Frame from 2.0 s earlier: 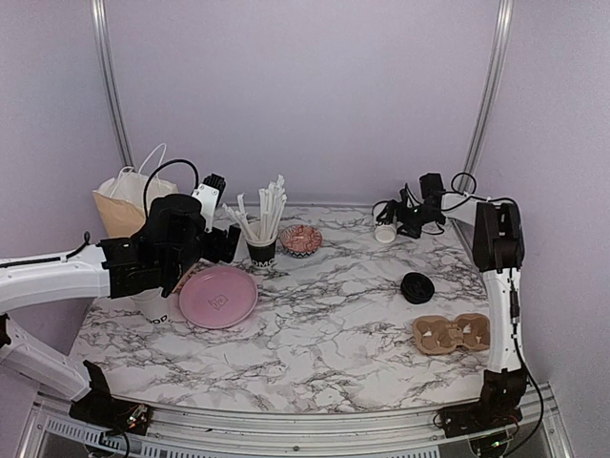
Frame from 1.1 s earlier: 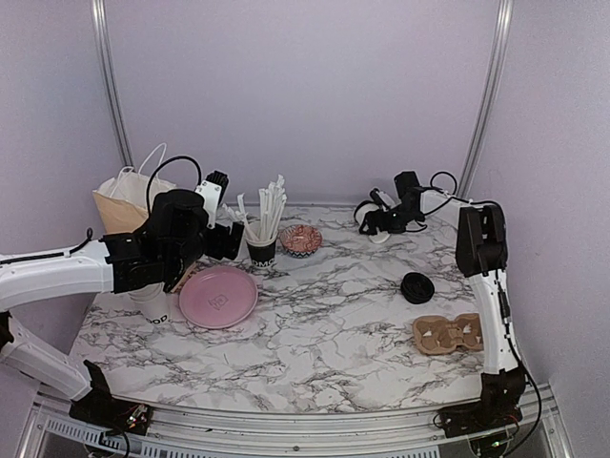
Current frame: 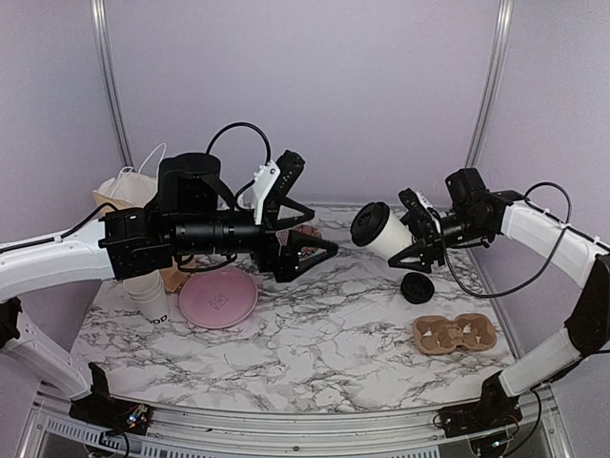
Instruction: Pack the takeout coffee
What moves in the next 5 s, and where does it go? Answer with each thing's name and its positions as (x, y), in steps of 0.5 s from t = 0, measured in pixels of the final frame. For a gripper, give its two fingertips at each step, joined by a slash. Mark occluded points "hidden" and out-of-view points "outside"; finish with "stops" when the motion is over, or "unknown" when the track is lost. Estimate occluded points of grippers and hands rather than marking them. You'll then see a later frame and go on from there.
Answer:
white coffee cup with black lid: (383, 232) (352, 345) (404, 359) (406, 366) (407, 372) (407, 373) (407, 372) (406, 368) (405, 361) (403, 355) (390, 346)
robot's left gripper: (312, 215)/(335, 248) (333, 239)/(347, 285) (333, 274)/(337, 323) (360, 285)/(370, 337) (386, 347)/(402, 390) (389, 360)/(402, 400) (383, 367)/(391, 398) (377, 336)/(390, 381) (403, 342)/(416, 381) (391, 349)/(402, 378) (366, 344)/(375, 374)
robot's right gripper: (389, 263)/(383, 239) (389, 289)/(376, 255) (378, 297)/(371, 267) (392, 273)/(393, 246) (412, 260)/(426, 236) (413, 263)/(428, 240) (414, 260)/(426, 240) (420, 264)/(426, 241) (422, 268)/(428, 244) (425, 273)/(431, 250) (433, 290)/(431, 256)

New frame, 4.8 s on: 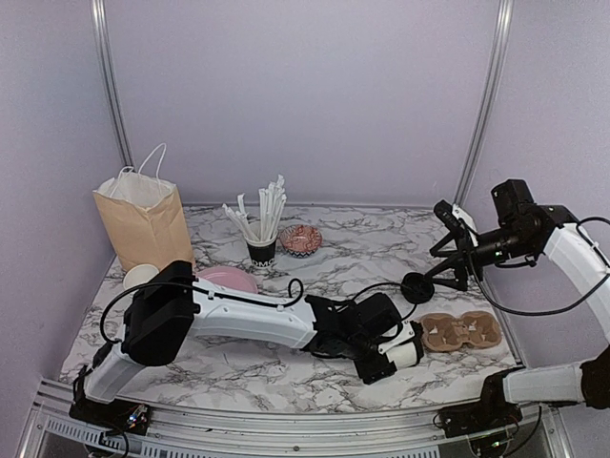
white coffee cup with black lid: (393, 351) (388, 341) (387, 332) (389, 329) (388, 327) (387, 323) (385, 319) (384, 312) (394, 268) (402, 248) (403, 242)
robot's left gripper: (379, 348)/(390, 375) (372, 331)/(380, 365) (375, 327)/(382, 361) (378, 325)/(385, 359) (378, 322)/(385, 356) (378, 320)/(385, 353) (379, 312)/(388, 345) (372, 300)/(389, 341) (329, 302)/(352, 341) (327, 307)/(350, 345) (328, 313)/(350, 351)
robot's right gripper: (426, 277)/(432, 253) (434, 305)/(422, 270) (422, 321)/(406, 283) (422, 328)/(403, 290) (425, 324)/(403, 287) (422, 321)/(402, 285) (419, 325)/(401, 292) (408, 316)/(397, 290) (404, 266)/(410, 248) (407, 243)/(421, 231) (403, 241)/(419, 231)

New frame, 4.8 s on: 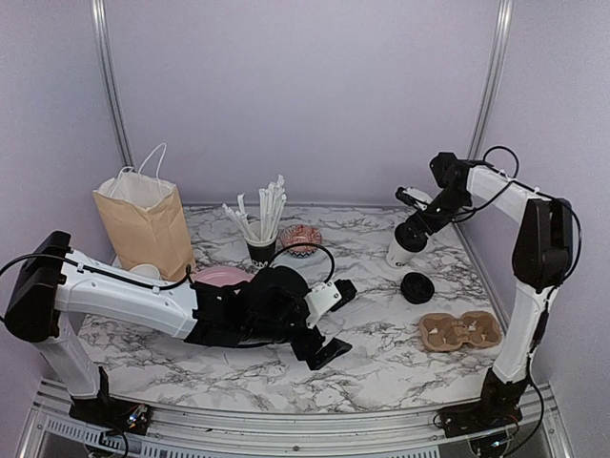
robot's left gripper: (327, 311)/(349, 349) (327, 314)/(349, 352) (309, 300)/(335, 338) (169, 232)/(196, 237) (148, 256)/(161, 257) (153, 276)/(161, 277) (156, 278)/(156, 278) (147, 269)/(147, 269) (149, 277)/(149, 277) (155, 269)/(155, 269) (149, 271)/(149, 271)
robot's right gripper: (406, 242)/(422, 232) (399, 240)/(420, 228) (398, 237)/(419, 226) (396, 257)/(408, 242) (378, 281)/(383, 260) (378, 282)/(383, 260) (378, 285)/(382, 263) (377, 288)/(381, 267) stops

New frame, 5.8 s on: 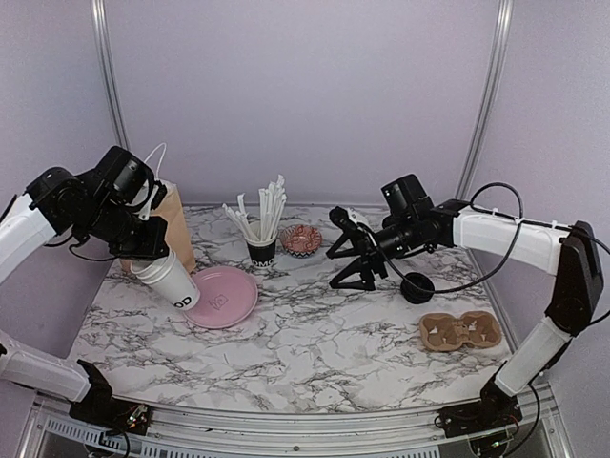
stack of white paper cups: (170, 281) (232, 280) (256, 273) (267, 279) (305, 291) (340, 251) (363, 233) (374, 235) (370, 253) (367, 260) (341, 260)
single white paper cup: (164, 275) (225, 274) (248, 267) (246, 263) (228, 257) (235, 302) (283, 327) (305, 339) stops
robot's left gripper: (166, 253)/(166, 253) (231, 255)/(231, 255) (248, 243)/(248, 243) (240, 236)/(240, 236) (217, 228)/(217, 228) (251, 298)/(252, 298) (316, 339)/(317, 340) (321, 288)/(339, 308) (338, 219)/(361, 243) (354, 248)/(359, 255) (357, 255)/(357, 255)
robot's right gripper: (330, 285)/(328, 256) (281, 286)/(280, 256) (270, 304)/(268, 272) (289, 322)/(287, 297) (318, 331)/(314, 309) (357, 278)/(354, 255) (376, 260)/(374, 239) (378, 272)/(374, 249) (374, 297)/(363, 272) (373, 302)/(361, 278) (374, 305)/(359, 274)

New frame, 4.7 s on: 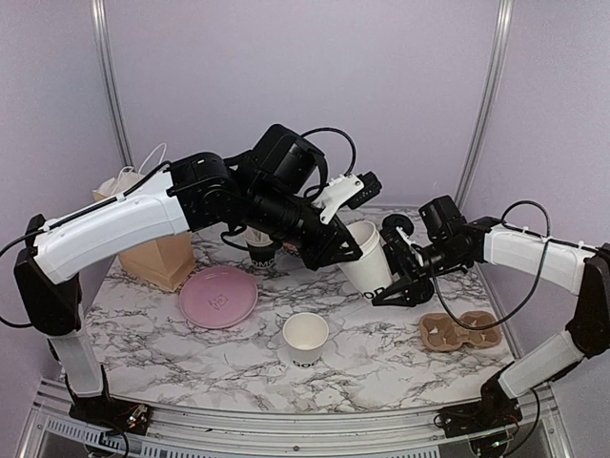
stack of white paper cups: (366, 260) (321, 260) (152, 274) (115, 299) stops
robot's left gripper: (357, 253)/(360, 257) (317, 253)/(317, 254) (148, 258)/(148, 258) (123, 283)/(124, 283) (117, 280)/(134, 279) (180, 228)/(199, 232) (227, 253)/(246, 265) (229, 253)/(249, 264) (232, 256)/(252, 268) (235, 259)/(255, 272) (244, 268)/(263, 282)
robot's right gripper: (372, 302)/(361, 277) (380, 296)/(368, 264) (381, 280)/(378, 246) (382, 280)/(380, 245) (381, 272)/(385, 241) (397, 273)/(404, 260) (403, 298)/(412, 287) (406, 298)/(411, 292) (407, 295)/(410, 292) stops

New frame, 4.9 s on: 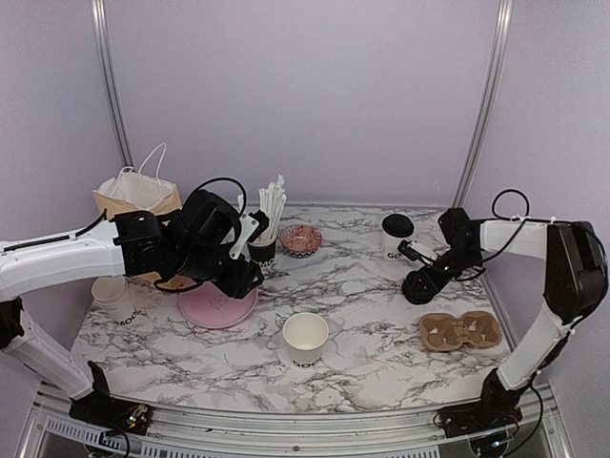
black plastic lid: (417, 285) (406, 261) (397, 236) (396, 237) (396, 237) (397, 237) (397, 237) (361, 245) (309, 293) (304, 315) (304, 323)
robot's left gripper: (243, 267)/(262, 281) (284, 256)/(312, 290) (349, 243)/(378, 283) (373, 221)/(405, 262) (377, 229)/(407, 264) (382, 228)/(408, 258) (385, 229)/(408, 257) (346, 235)/(369, 262) (291, 283)/(312, 308) (291, 301)/(311, 327) (291, 307)/(311, 333)
robot's right gripper: (411, 292)/(412, 291) (401, 264)/(401, 263) (402, 253)/(400, 251) (405, 251)/(403, 249) (407, 251)/(404, 249) (408, 252)/(405, 249) (409, 253)/(405, 249) (411, 262)/(403, 247) (381, 275)/(382, 263) (376, 283)/(378, 271) (376, 284)/(377, 272)

